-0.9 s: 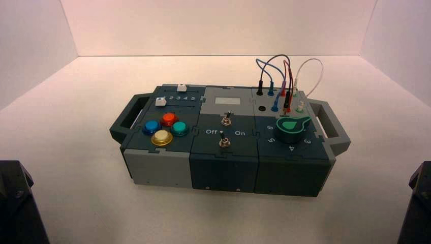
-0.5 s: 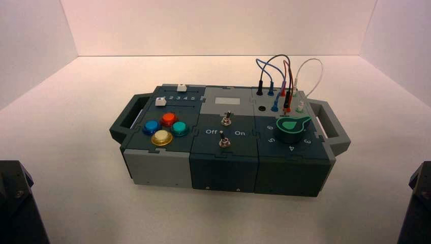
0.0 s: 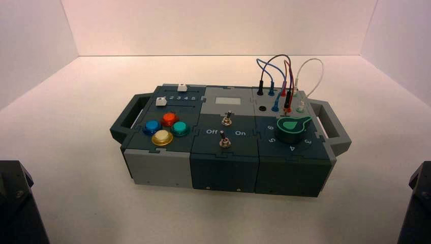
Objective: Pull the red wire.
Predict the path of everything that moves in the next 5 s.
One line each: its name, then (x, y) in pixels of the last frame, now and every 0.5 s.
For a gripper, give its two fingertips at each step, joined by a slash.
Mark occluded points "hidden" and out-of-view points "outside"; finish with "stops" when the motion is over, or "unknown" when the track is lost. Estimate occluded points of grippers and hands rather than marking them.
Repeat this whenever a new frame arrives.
robot's left gripper: outside outside (187, 15)/(188, 15) (211, 41)/(211, 41) (211, 43)/(211, 43) (212, 49)/(212, 49) (212, 48)/(212, 48) (212, 47)/(212, 47) (211, 48)/(211, 48) (209, 44)/(209, 44) (209, 38)/(209, 38)
robot's right gripper: outside outside (348, 8)/(348, 8) (350, 30)/(350, 30) (345, 45)/(355, 43) (333, 64)/(346, 60) (314, 77)/(330, 70) (305, 91)/(321, 83) (293, 99)/(311, 90) (284, 98)/(305, 89) (286, 96)/(307, 87)

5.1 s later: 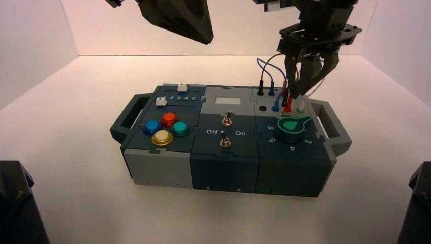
red wire: (288, 88) (288, 88) (288, 88) (288, 88) (288, 88) (288, 88) (288, 88) (288, 88) (288, 88) (290, 80) (292, 75)
robot's left gripper: (209, 38)/(209, 38) (208, 37)/(208, 37) (208, 37)/(208, 37) (208, 34)/(208, 34) (207, 33)/(207, 33) (207, 32)/(207, 32) (206, 32)/(206, 32) (206, 32)/(206, 32) (204, 35)/(204, 35) (203, 35)/(203, 35) (200, 35)/(200, 35)
robot's right gripper: (285, 96)/(306, 87) (280, 98)/(303, 89) (284, 99)/(307, 90) (284, 99)/(308, 91) (280, 102)/(305, 95) (276, 105)/(300, 98) (277, 105)/(297, 98) (284, 102)/(289, 101) (285, 100)/(290, 98) (291, 80)/(296, 79) (294, 90)/(306, 86)

